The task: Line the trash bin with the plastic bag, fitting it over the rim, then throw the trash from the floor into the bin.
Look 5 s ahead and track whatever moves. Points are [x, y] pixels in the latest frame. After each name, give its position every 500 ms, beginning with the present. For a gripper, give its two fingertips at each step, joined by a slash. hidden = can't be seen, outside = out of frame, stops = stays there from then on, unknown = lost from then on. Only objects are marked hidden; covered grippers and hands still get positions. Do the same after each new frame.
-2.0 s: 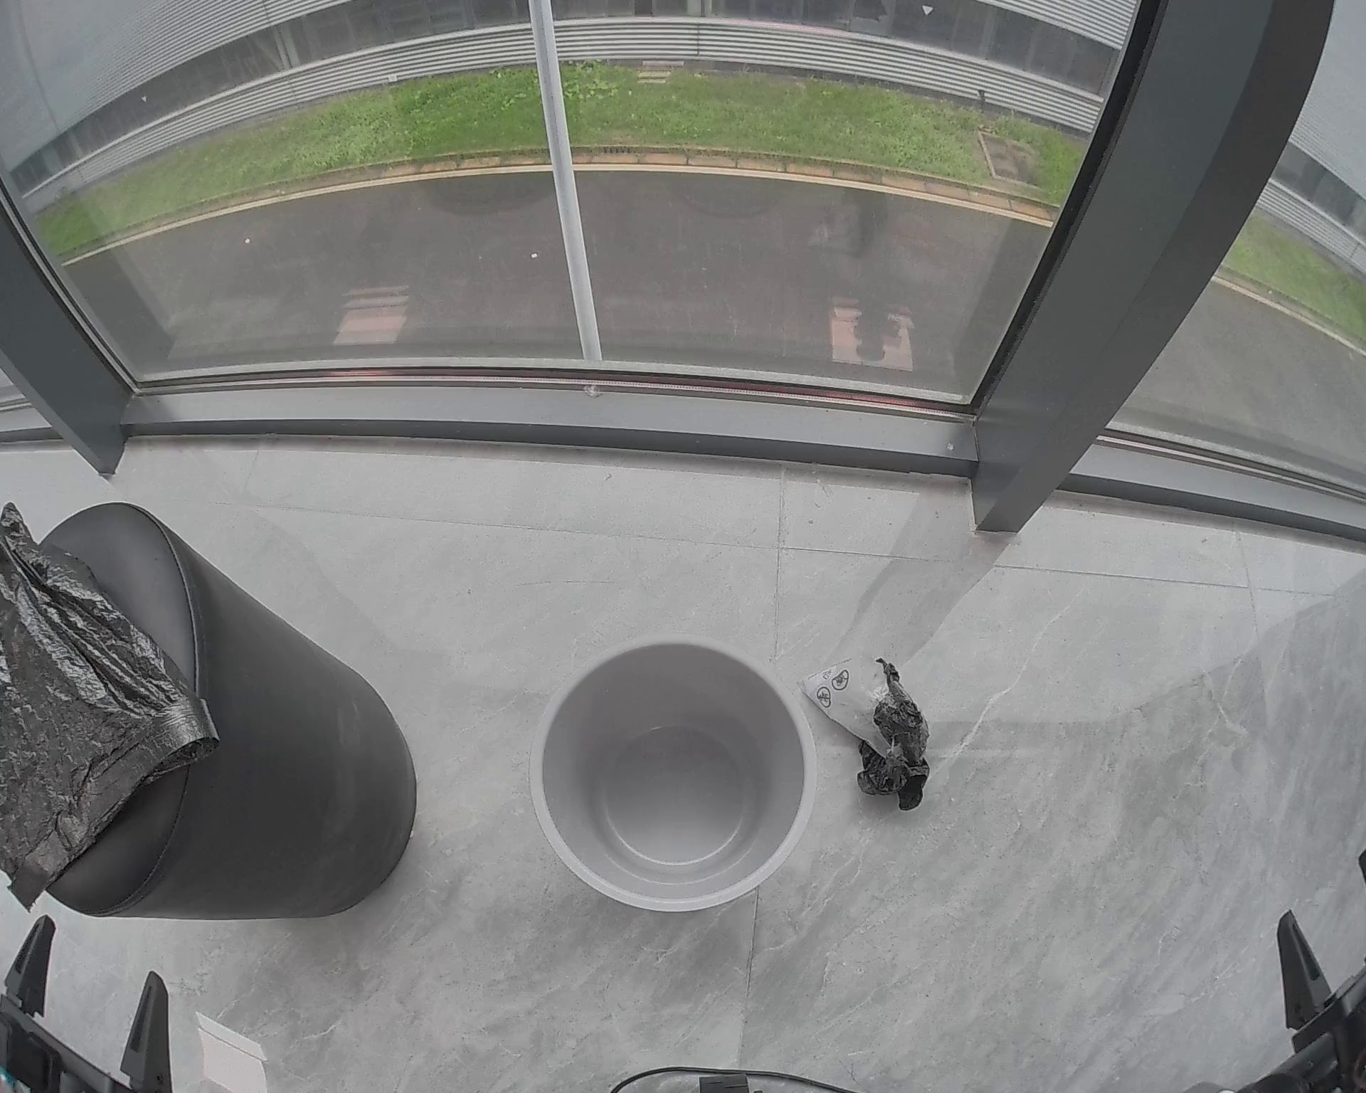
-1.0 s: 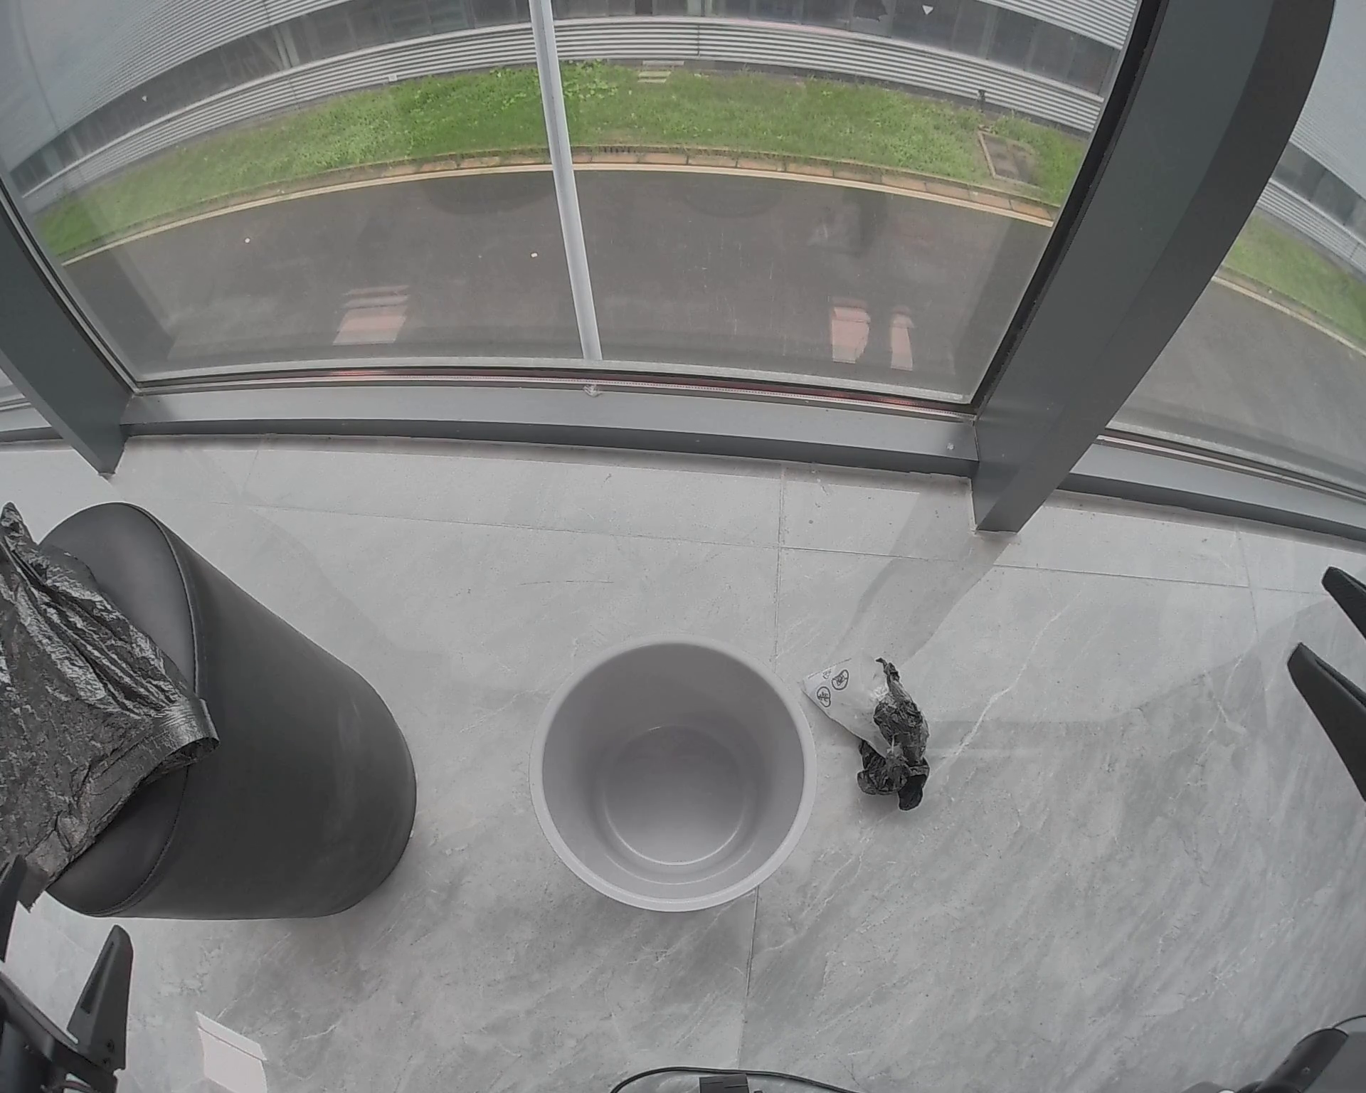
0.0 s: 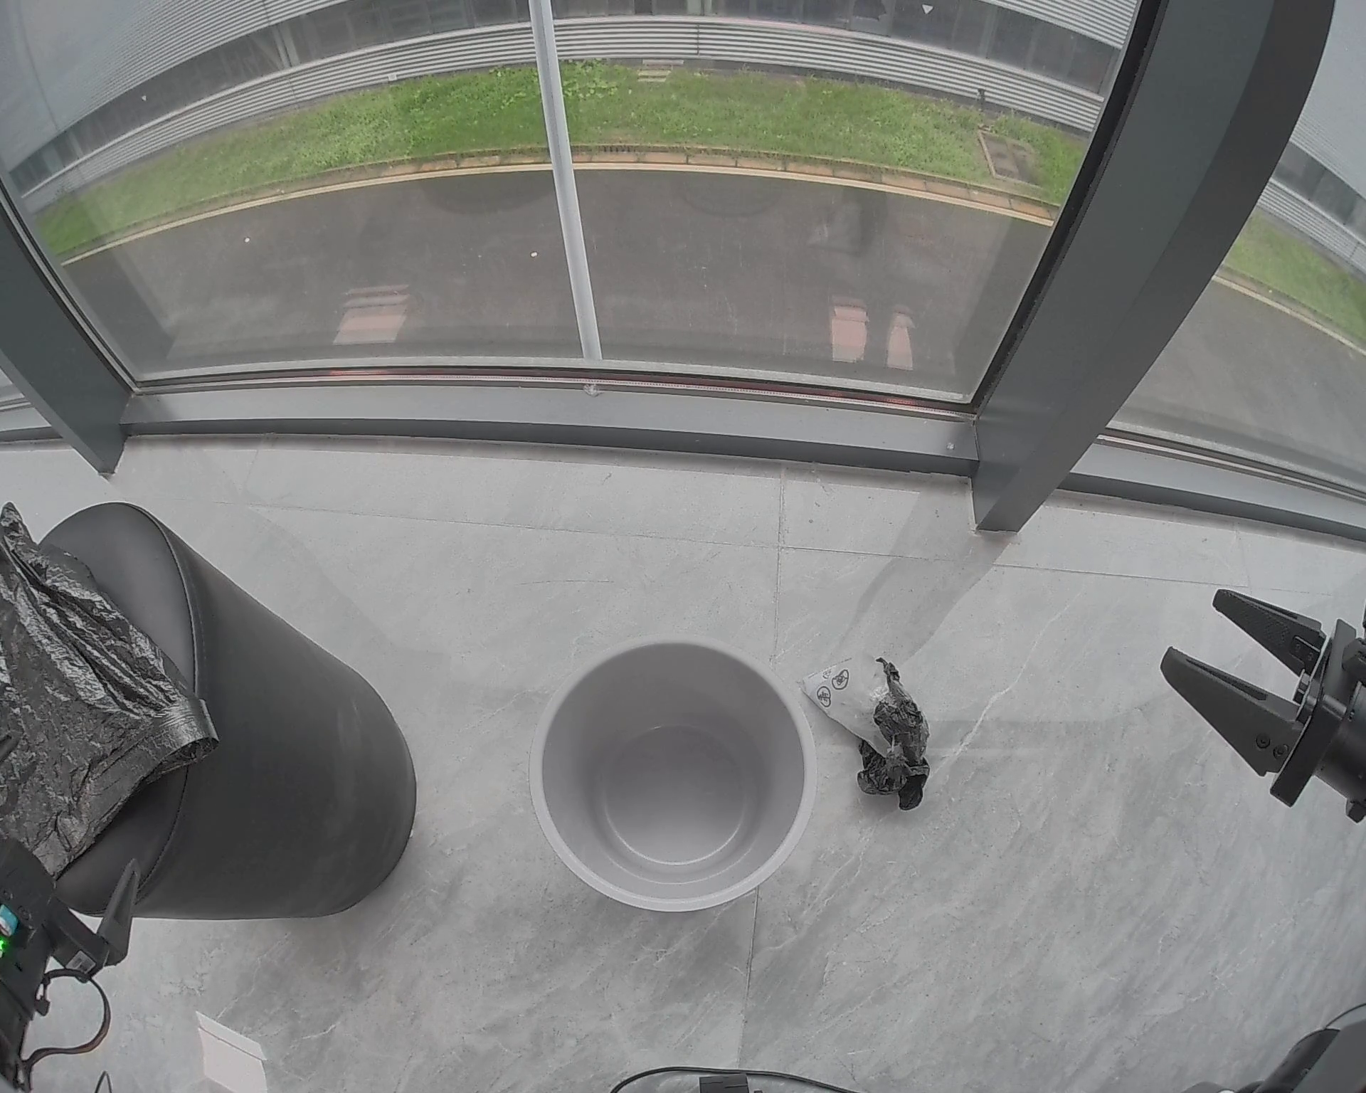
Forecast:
black plastic bag: [68, 709] [68, 709] [68, 709] [68, 707] [68, 703] [60, 700] [90, 675] [192, 662] [316, 643] [402, 605] [473, 543]
robot's left gripper: [29, 744]/[137, 866] [49, 700]/[157, 806] [96, 664]/[204, 763] [103, 628]/[208, 719] [98, 623]/[201, 710] [151, 658]/[157, 663] [189, 497]/[195, 496] [295, 447]/[298, 441] [351, 492]/[349, 483] [360, 404]/[357, 392] [487, 325]/[486, 310]
robot's right gripper: [1172, 660]/[1219, 603] [1166, 651]/[1217, 601] [1155, 636]/[1209, 600] [1162, 618]/[1214, 590] [1161, 620]/[1214, 593] [1161, 622]/[1214, 595] [1160, 633]/[1213, 602] [1148, 662]/[1201, 625] [1104, 709]/[1158, 649] [950, 646]/[1053, 604] [735, 714]/[877, 650]

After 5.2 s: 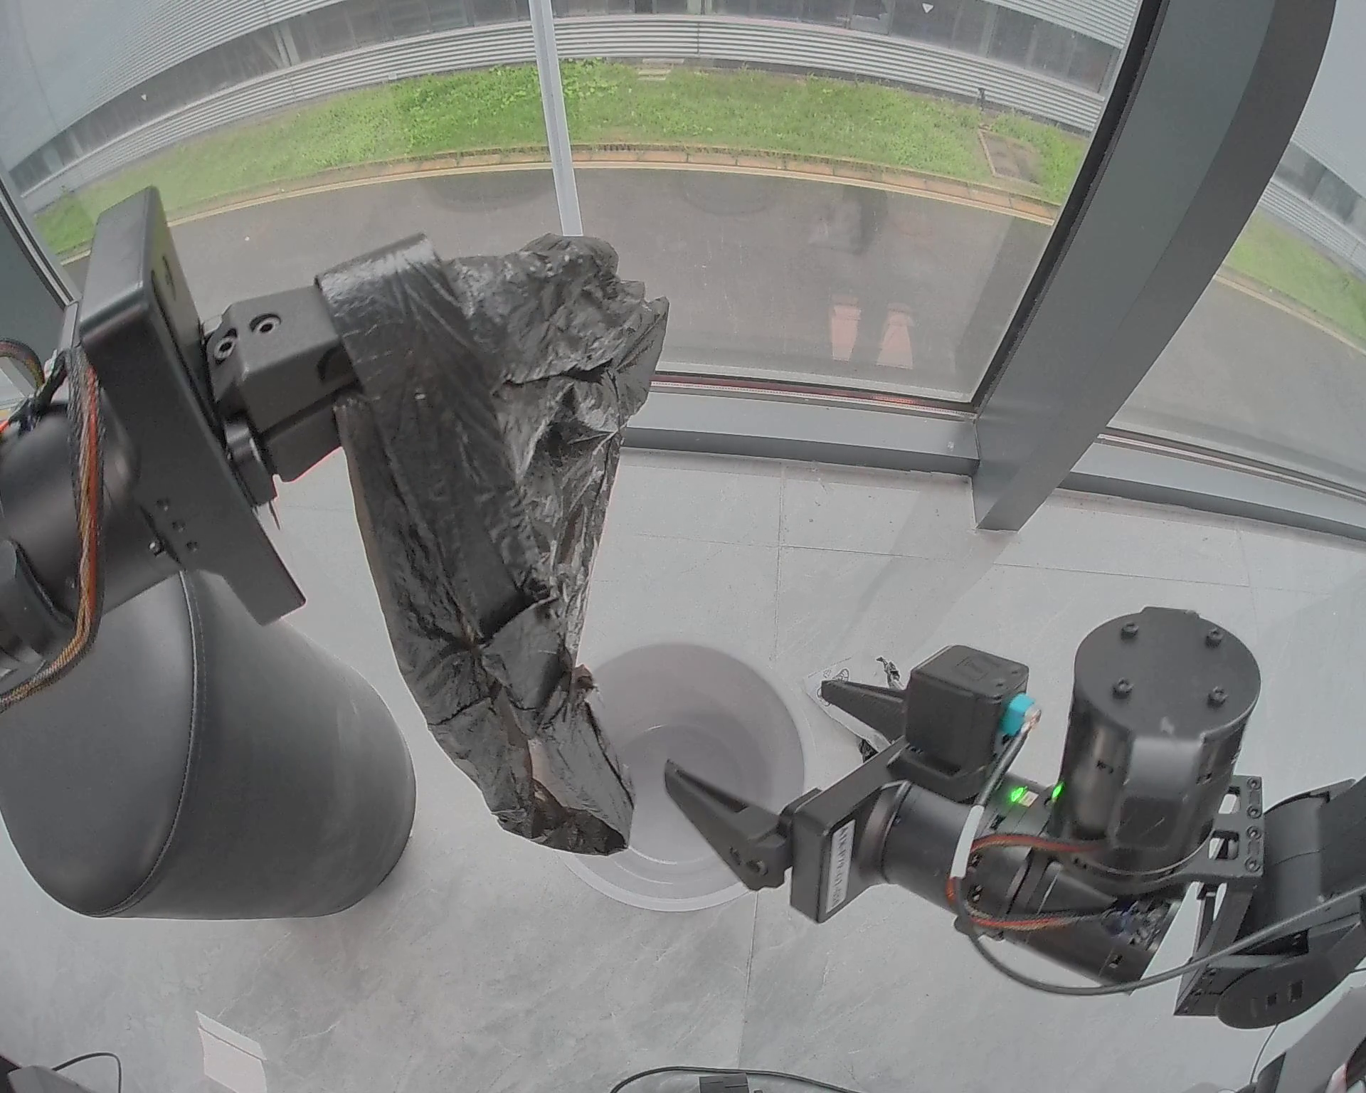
black plastic bag: [502, 519] [504, 516] [507, 514] [507, 516] [505, 525] [502, 535] [541, 630] [607, 773] [656, 880] [660, 910] [658, 874]
robot's left gripper: [539, 322]/[540, 306] [564, 305]/[565, 290] [553, 299]/[554, 283] [545, 299]/[545, 282] [541, 295]/[541, 278] [518, 307]/[517, 290] [491, 495]/[491, 483] [510, 631]/[512, 624] [573, 802]/[576, 798] [575, 834]/[579, 830] [577, 789]/[581, 785]
robot's right gripper: [675, 773]/[824, 696] [586, 864]/[732, 780] [565, 787]/[711, 725] [553, 778]/[692, 711] [574, 790]/[679, 737] [642, 770]/[648, 767] [700, 792]/[706, 788] [775, 887]/[778, 882] [768, 925]/[771, 921] [762, 957]/[764, 954] [750, 926]/[753, 922]

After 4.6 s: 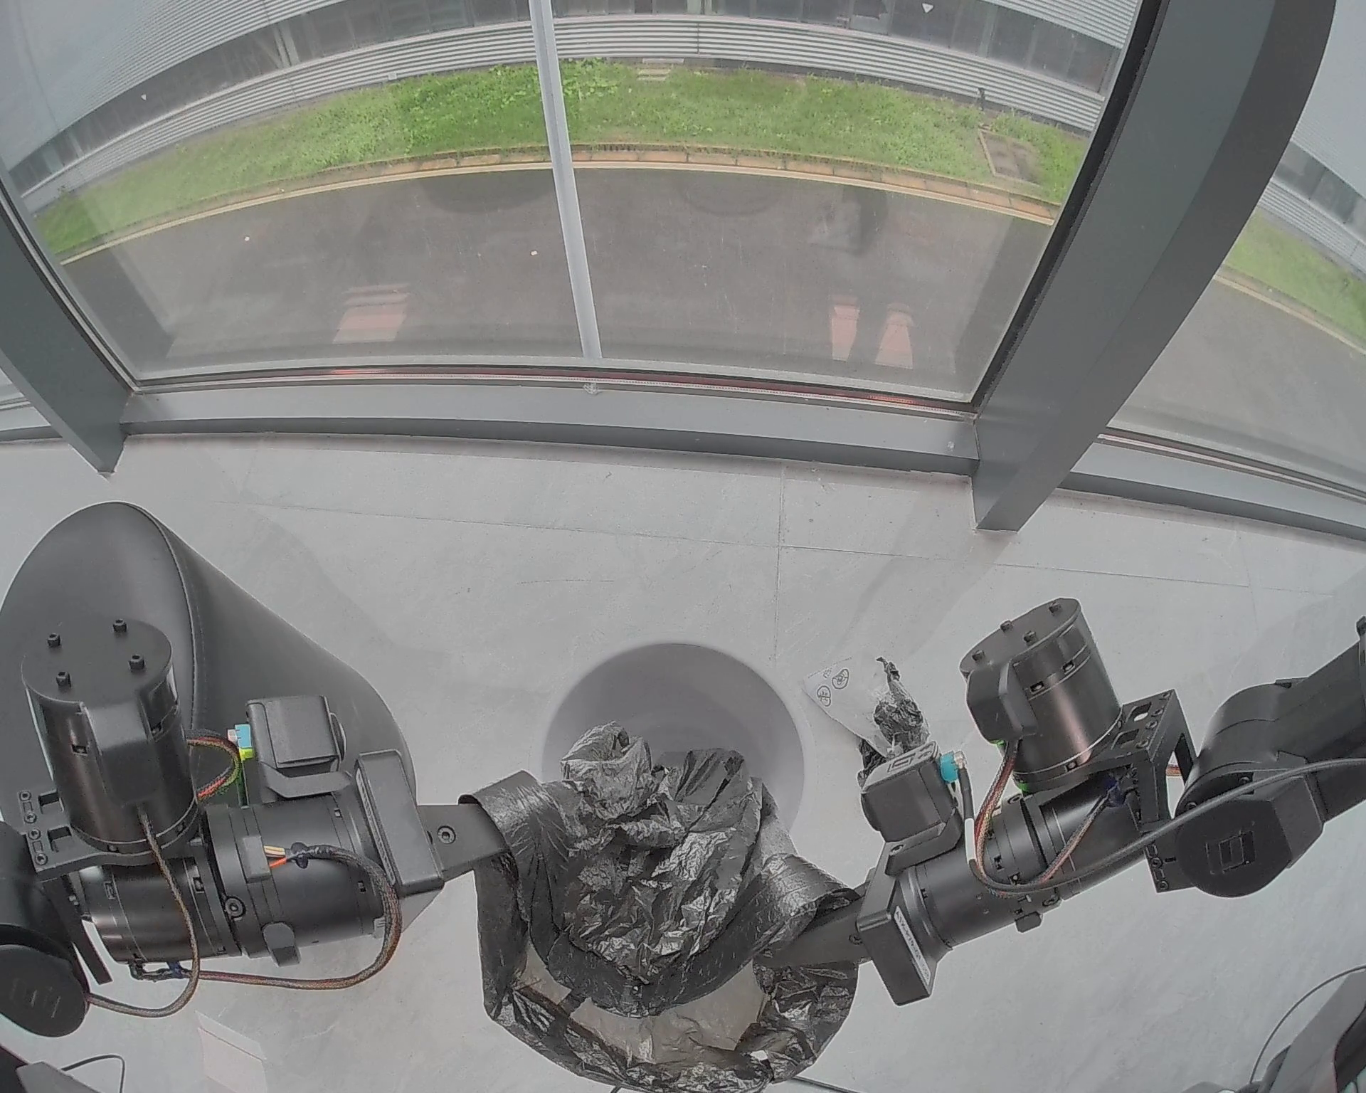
black plastic bag: [660, 914] [657, 865] [642, 826] [645, 815] [647, 805] [650, 798] [656, 806] [660, 809] [653, 807] stops
robot's left gripper: [570, 831]/[574, 827] [577, 782]/[581, 779] [574, 758]/[577, 754] [574, 727]/[578, 722] [579, 705]/[582, 701] [579, 722]/[582, 718] [577, 751]/[580, 747] [579, 751]/[582, 748] [579, 751]/[583, 747] stops
robot's right gripper: [759, 957]/[762, 953] [739, 906]/[742, 903] [717, 859]/[720, 856] [731, 792]/[735, 790] [731, 781]/[734, 778] [744, 820]/[748, 817] [767, 830]/[771, 828] [778, 842]/[785, 837] [756, 826]/[837, 776] [740, 846]/[823, 775] [742, 842]/[837, 767]

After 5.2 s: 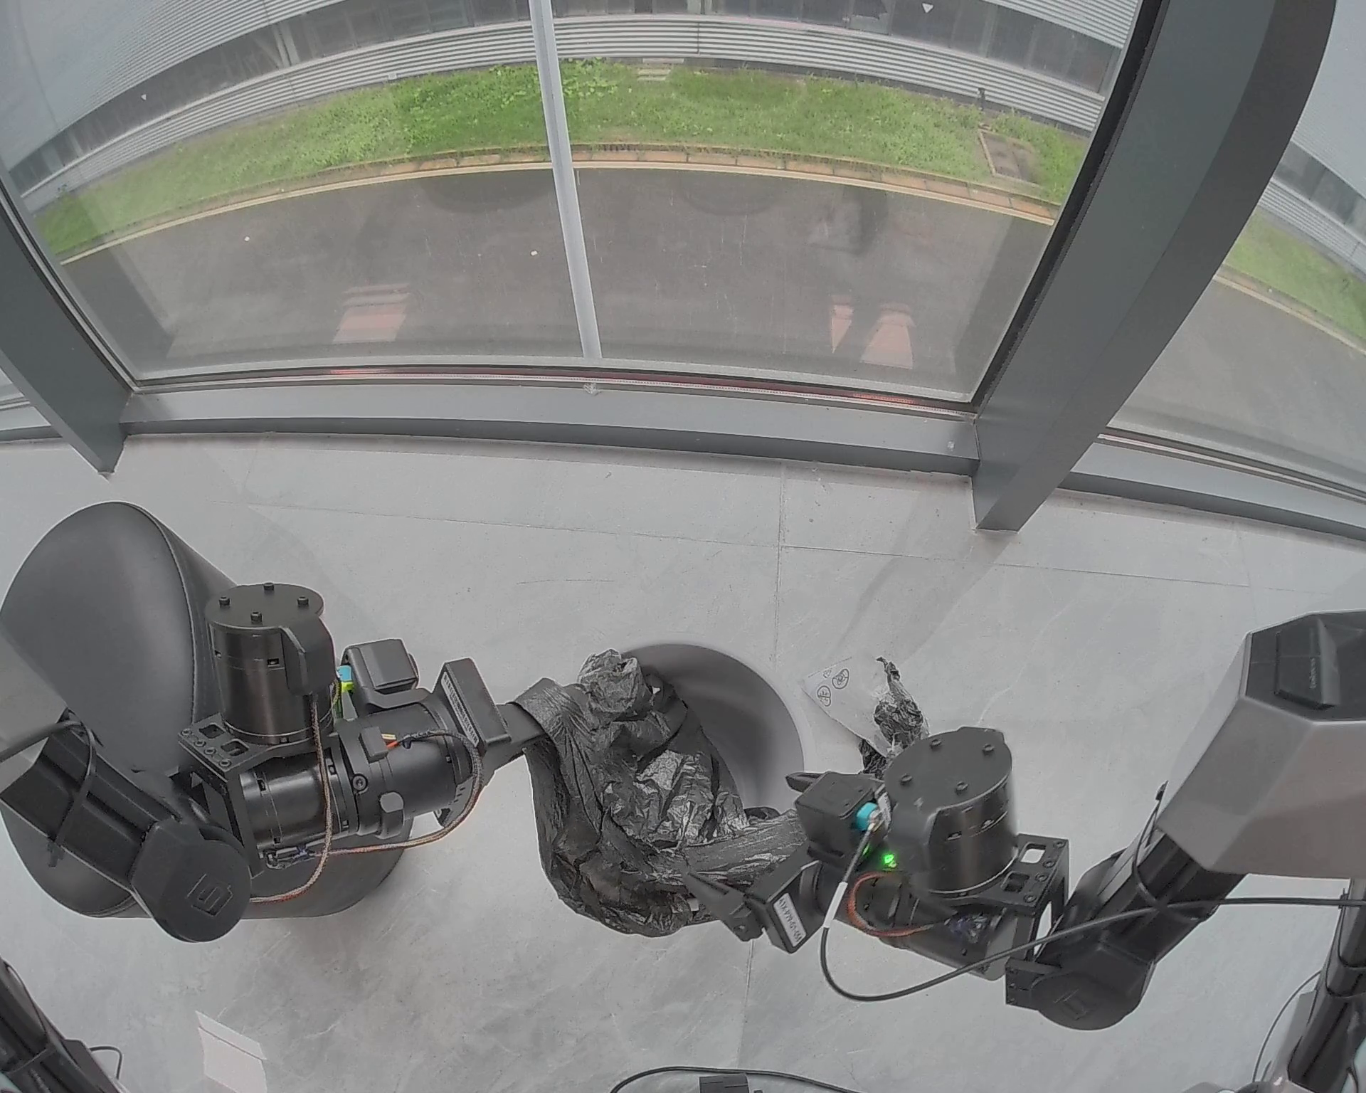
black plastic bag: [645, 801] [645, 798] [647, 796] [655, 789] [663, 780] [670, 768] [668, 761] [667, 748] [664, 754] stops
robot's left gripper: [580, 728]/[583, 724] [582, 722]/[585, 718] [581, 724]/[584, 720] [579, 724]/[582, 720] [578, 724]/[581, 720] [567, 713]/[570, 709] [559, 710]/[562, 707] [543, 685]/[546, 682] [540, 709]/[543, 706] [524, 738]/[527, 735] [520, 749]/[523, 747]
robot's right gripper: [693, 872]/[792, 786] [659, 924]/[751, 834] [661, 837]/[764, 765] [683, 773]/[792, 709] [729, 723]/[840, 669] [746, 670]/[860, 630] [744, 645]/[857, 611] [749, 621]/[861, 590] stops

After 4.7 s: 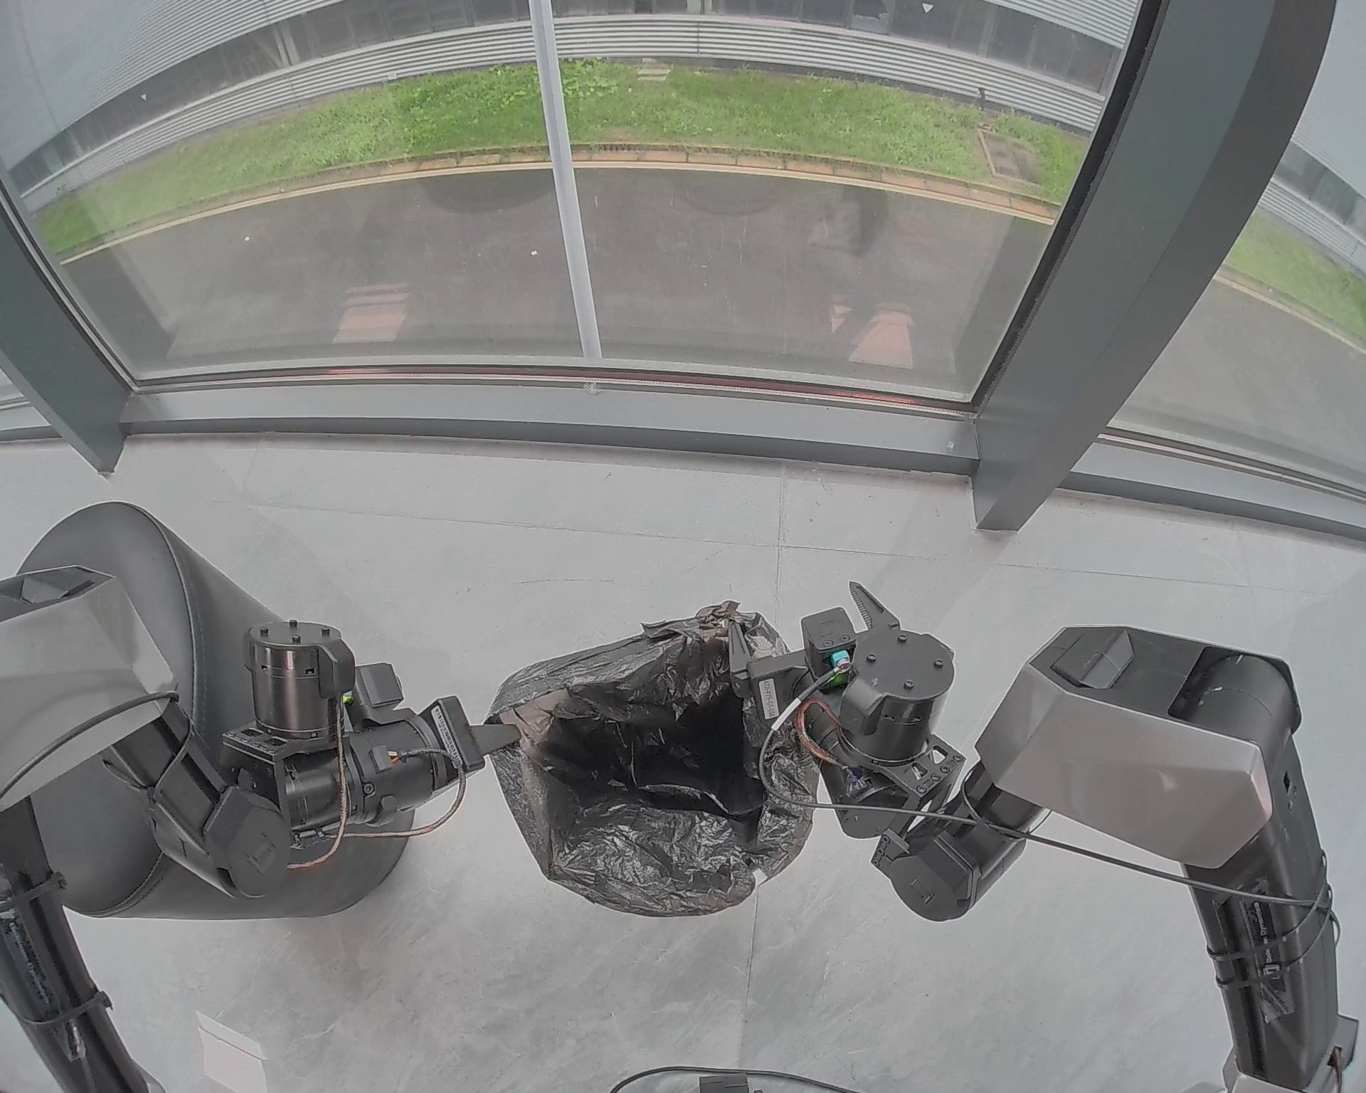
robot's left gripper: [517, 744]/[521, 742] [523, 748]/[526, 746] [527, 749]/[530, 747] [524, 748]/[527, 746] [488, 746]/[551, 705] [485, 724]/[561, 694] [509, 737]/[589, 712] [509, 741]/[589, 715] [507, 742]/[587, 717] [525, 720]/[599, 681] [535, 734]/[626, 708]
robot's right gripper: [740, 625]/[850, 594] [743, 621]/[852, 591] [744, 619]/[853, 590] [746, 619]/[854, 591] [746, 618]/[854, 590] [746, 617]/[855, 589] [736, 640]/[846, 608] [735, 643]/[847, 608] [749, 622]/[862, 591] [720, 624]/[837, 599] [745, 712]/[860, 699]

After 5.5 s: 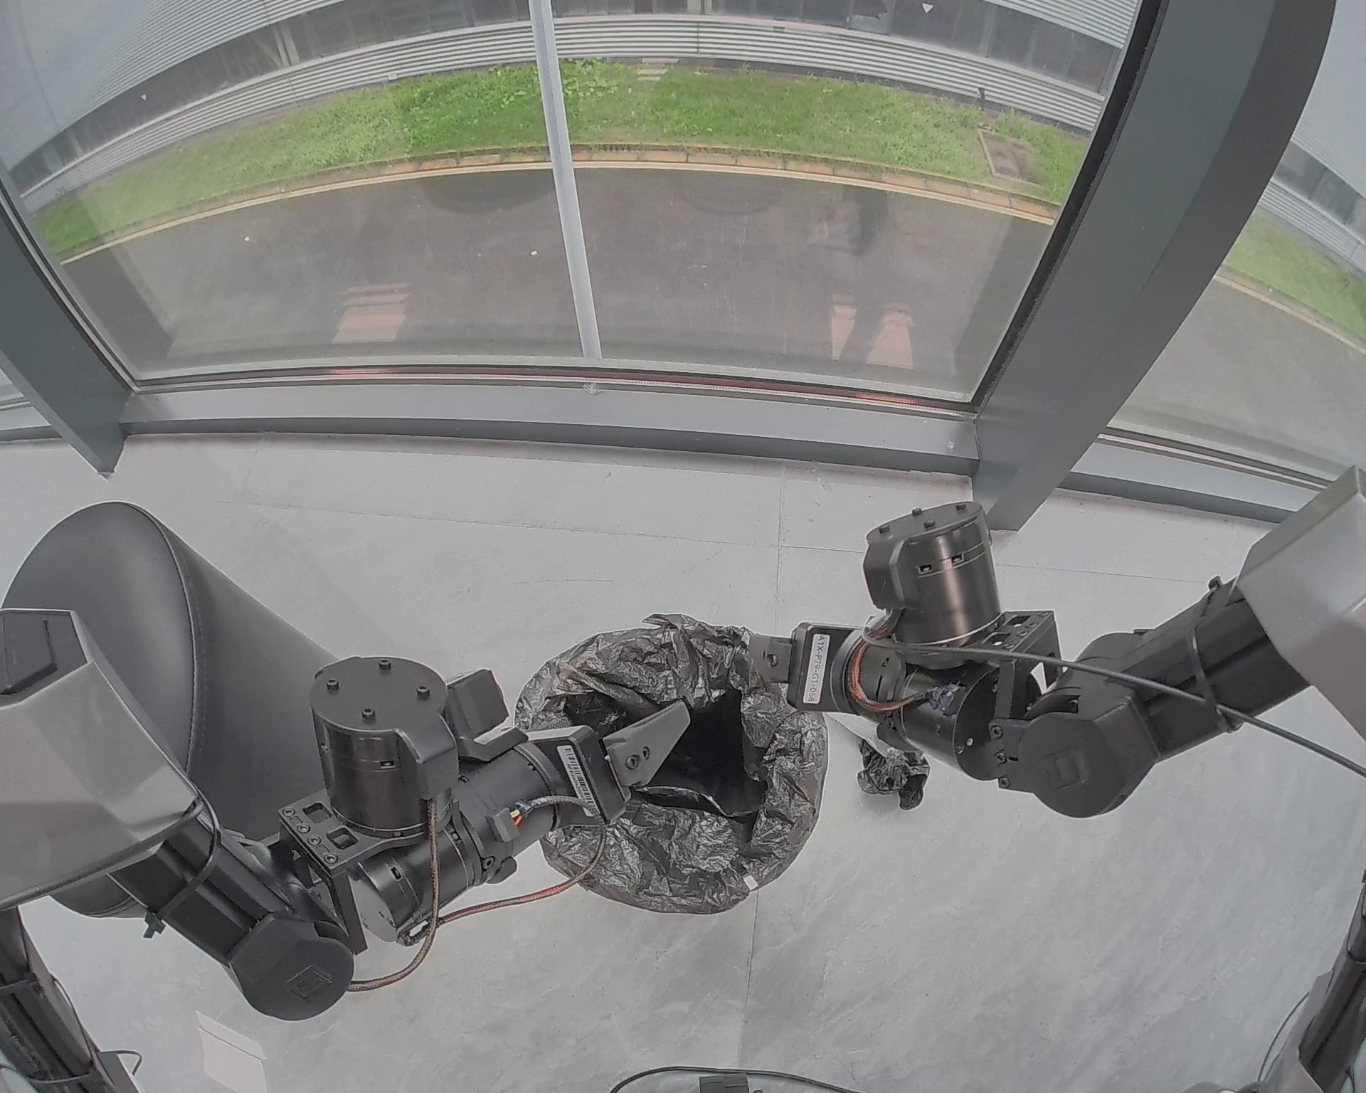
robot's left gripper: [573, 738]/[683, 725] [580, 745]/[682, 724] [574, 745]/[674, 724] [575, 747]/[675, 725] [609, 742]/[701, 709] [638, 716]/[729, 693] [599, 693]/[685, 671] [623, 716]/[709, 692] [660, 758]/[751, 723] [524, 687]/[620, 649] [334, 576]/[394, 531]
robot's right gripper: [760, 645]/[877, 654] [769, 702]/[875, 705] [769, 705]/[870, 705] [773, 709]/[873, 709] [778, 657]/[885, 667] [782, 629]/[888, 648] [786, 633]/[891, 651] [793, 630]/[896, 649] [792, 636]/[894, 654] [820, 650]/[916, 666] [867, 734]/[957, 726]

